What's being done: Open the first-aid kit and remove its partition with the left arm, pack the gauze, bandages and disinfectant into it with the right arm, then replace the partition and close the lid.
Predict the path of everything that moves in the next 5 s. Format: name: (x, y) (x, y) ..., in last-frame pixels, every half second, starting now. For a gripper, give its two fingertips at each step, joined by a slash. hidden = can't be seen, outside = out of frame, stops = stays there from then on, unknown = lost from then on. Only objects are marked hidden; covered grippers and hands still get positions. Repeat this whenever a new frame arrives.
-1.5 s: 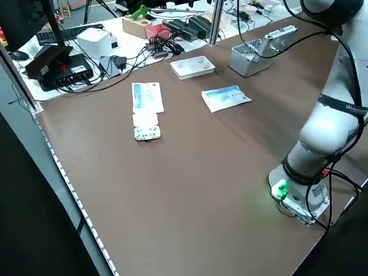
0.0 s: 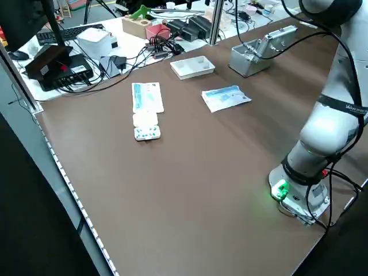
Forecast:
left gripper: outside outside (186, 15)/(204, 12) (185, 19)/(202, 15) (183, 23)/(201, 19) (181, 27)/(199, 23) (182, 44)/(199, 39) (184, 59)/(198, 53) (184, 67)/(198, 62) (186, 71)/(197, 66) (188, 70)/(195, 67)
right gripper: outside outside (265, 36)/(271, 37) (261, 40)/(267, 42) (256, 45)/(262, 47) (252, 50)/(257, 51) outside outside outside outside outside

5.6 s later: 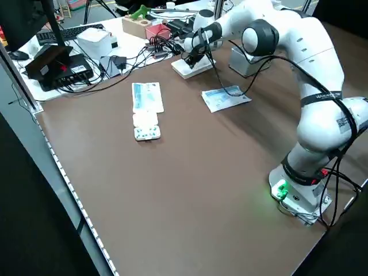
white plastic partition tray: (193, 66) (203, 51) (213, 36) (230, 35) (242, 36) (247, 37) (252, 38) (253, 40) (253, 42) stops
left gripper: (190, 68)/(193, 67) (201, 53)/(203, 52) (212, 38)/(214, 37) (228, 36)/(231, 35) (239, 36)/(241, 35) (244, 38)/(247, 37) (250, 39)/(252, 38) (252, 41)/(254, 40) (252, 44)/(254, 42) stops

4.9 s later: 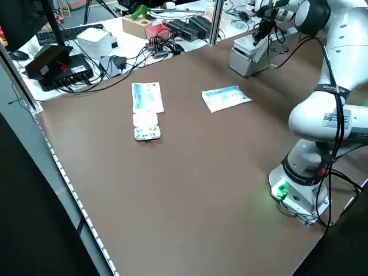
white plastic partition tray: (254, 44) (254, 45) (254, 46) (254, 47) (253, 48) (252, 50) (252, 51) stops
left gripper: (254, 45)/(256, 44) (253, 46)/(256, 45) (253, 47)/(255, 46) (253, 48)/(255, 47) (253, 49)/(255, 48) (250, 45)/(255, 43) (247, 39)/(255, 36) (246, 31)/(257, 27) (252, 21)/(261, 17) (261, 26)/(268, 23) (270, 31)/(276, 29)

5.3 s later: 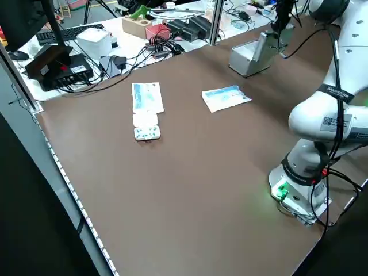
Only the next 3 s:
left gripper: (274, 33)/(280, 32) (263, 29)/(267, 27) (249, 23)/(254, 21) (224, 12)/(237, 8) outside outside outside

